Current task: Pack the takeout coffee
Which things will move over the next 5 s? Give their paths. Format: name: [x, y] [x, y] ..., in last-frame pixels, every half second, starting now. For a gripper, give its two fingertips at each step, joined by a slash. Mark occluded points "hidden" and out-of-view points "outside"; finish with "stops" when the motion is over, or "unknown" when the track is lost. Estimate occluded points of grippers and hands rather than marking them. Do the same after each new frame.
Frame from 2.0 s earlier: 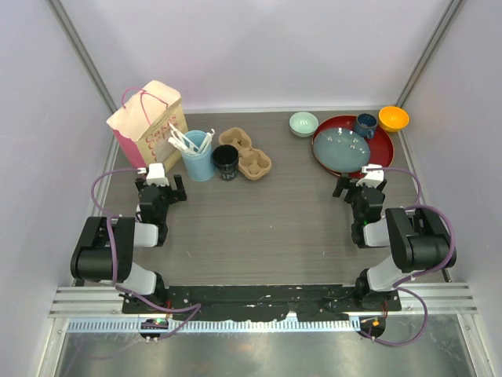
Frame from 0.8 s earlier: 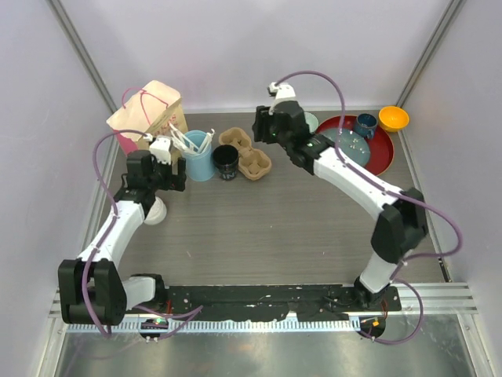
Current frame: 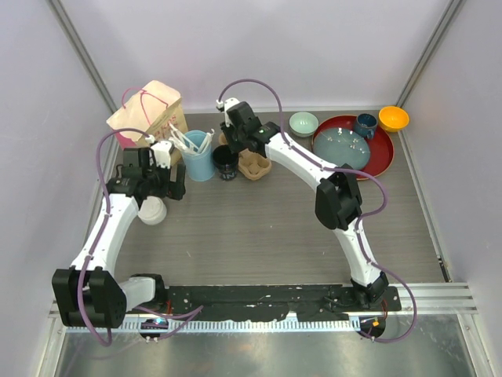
black coffee cup: [225, 162] [225, 162] [223, 162] [222, 161] [221, 161] [222, 160] [221, 156] [221, 151] stops
robot's left gripper: [159, 185]/[184, 190] [159, 186]/[184, 190] [161, 186]/[185, 191] [162, 186]/[187, 191] [163, 186]/[187, 191] [163, 187]/[187, 192] [163, 188]/[187, 193] [163, 186]/[187, 192] [166, 186]/[187, 190] [207, 156]/[220, 174] [216, 148]/[224, 167]
robot's right gripper: [230, 146]/[234, 144] [232, 149]/[234, 147] [232, 149]/[233, 148] [231, 147]/[233, 146] [231, 147]/[231, 147] [232, 147]/[232, 147] [230, 142]/[230, 142] [229, 134]/[229, 134] stops

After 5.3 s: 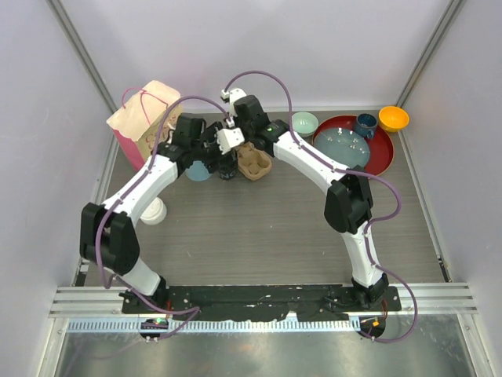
black coffee cup: [221, 149] [221, 148] [219, 140] [234, 174] [248, 200] [251, 198] [261, 191] [268, 184] stops
robot's left gripper: [219, 143]/[227, 162] [225, 155]/[225, 156] [226, 148]/[226, 149] [244, 182]/[245, 183] [251, 203]/[251, 203] [259, 207]/[259, 207] [263, 201]/[263, 202] [276, 191]/[276, 191] [274, 181]/[277, 196] [232, 141]/[238, 150] [228, 156]/[233, 162]
robot's right gripper: [230, 136]/[230, 136] [232, 135]/[232, 135] [238, 130]/[242, 129] [267, 122]/[281, 119] [289, 139]/[304, 138] [288, 141]/[303, 139] [287, 141]/[301, 139] [306, 140]/[322, 139] [304, 141]/[320, 140] [300, 149]/[315, 148] [299, 151]/[314, 150]

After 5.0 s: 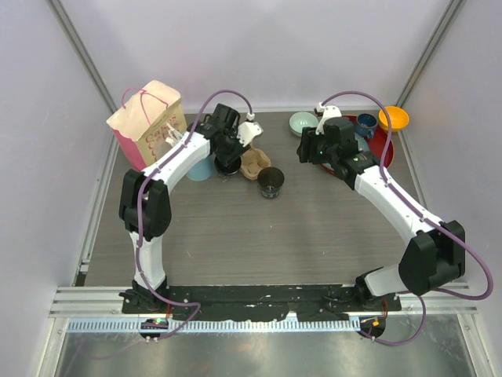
black coffee cup: [227, 163] [226, 163] [224, 160] [224, 160] [224, 160] [224, 162] [226, 167] [226, 168] [229, 169] [228, 160] [229, 178]
robot's left gripper: [228, 156]/[233, 162] [225, 150]/[230, 157] [229, 146]/[234, 153] [232, 152]/[237, 158] [233, 157]/[235, 160] [234, 158]/[234, 158] [230, 160]/[230, 160] [231, 162]/[232, 162] [233, 159]/[233, 160] [230, 151]/[230, 151] [241, 175]/[242, 176]
robot's right gripper: [299, 151]/[314, 150] [298, 153]/[313, 151] [295, 155]/[309, 153] [294, 156]/[309, 154] [294, 156]/[309, 154] [294, 156]/[308, 154] [280, 157]/[292, 156] [247, 164]/[256, 165] [244, 158]/[254, 160] [246, 156]/[256, 157] [264, 148]/[276, 148]

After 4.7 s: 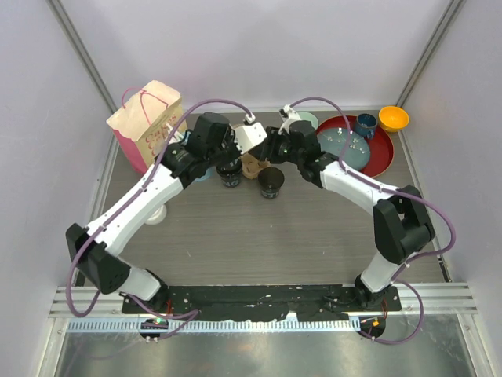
black coffee cup: [271, 182] [271, 182] [271, 182] [271, 182] [271, 182] [271, 182] [271, 186] [271, 193] stops
black coffee cup: [227, 156] [231, 197] [234, 198] stops
robot's left gripper: [232, 150]/[232, 150] [237, 195]/[237, 195] [241, 198]/[241, 198] [243, 199]/[243, 200] [241, 195]/[246, 208] [216, 175]/[227, 187] [192, 186]/[204, 197] [176, 192]/[188, 202] [157, 200]/[169, 208] [155, 208]/[162, 214] [153, 209]/[159, 214]
robot's right gripper: [251, 151]/[261, 152] [273, 151]/[286, 150] [280, 168]/[293, 166] [279, 174]/[288, 173] [278, 174]/[287, 172] [279, 177]/[286, 176] [280, 179]/[281, 179] [282, 188]/[283, 188] [278, 192]/[288, 189] [276, 180]/[295, 172] [281, 184]/[300, 175]

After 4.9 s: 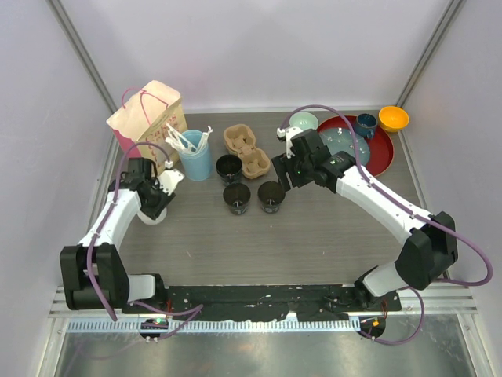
white cup lid: [151, 208] [151, 208] [151, 208] [151, 208] [151, 208] [149, 207] [148, 202] [169, 197] [194, 193] [226, 191] [236, 192]
robot's left gripper: [152, 209]/[159, 215] [156, 210]/[160, 214] [158, 210]/[158, 210] [156, 206]/[158, 208] [156, 208]/[160, 211] [156, 209]/[157, 209] [154, 201]/[154, 202] [153, 196]/[153, 196] [198, 197]/[198, 197] [232, 195]/[232, 195] [241, 198]/[241, 198]
robot's right gripper: [280, 184]/[299, 175] [281, 184]/[300, 175] [281, 185]/[299, 175] [281, 185]/[299, 175] [280, 185]/[298, 176] [279, 186]/[297, 176] [279, 186]/[297, 177] [280, 185]/[298, 176] [280, 182]/[299, 174] [285, 178]/[304, 172] [290, 179]/[309, 174]

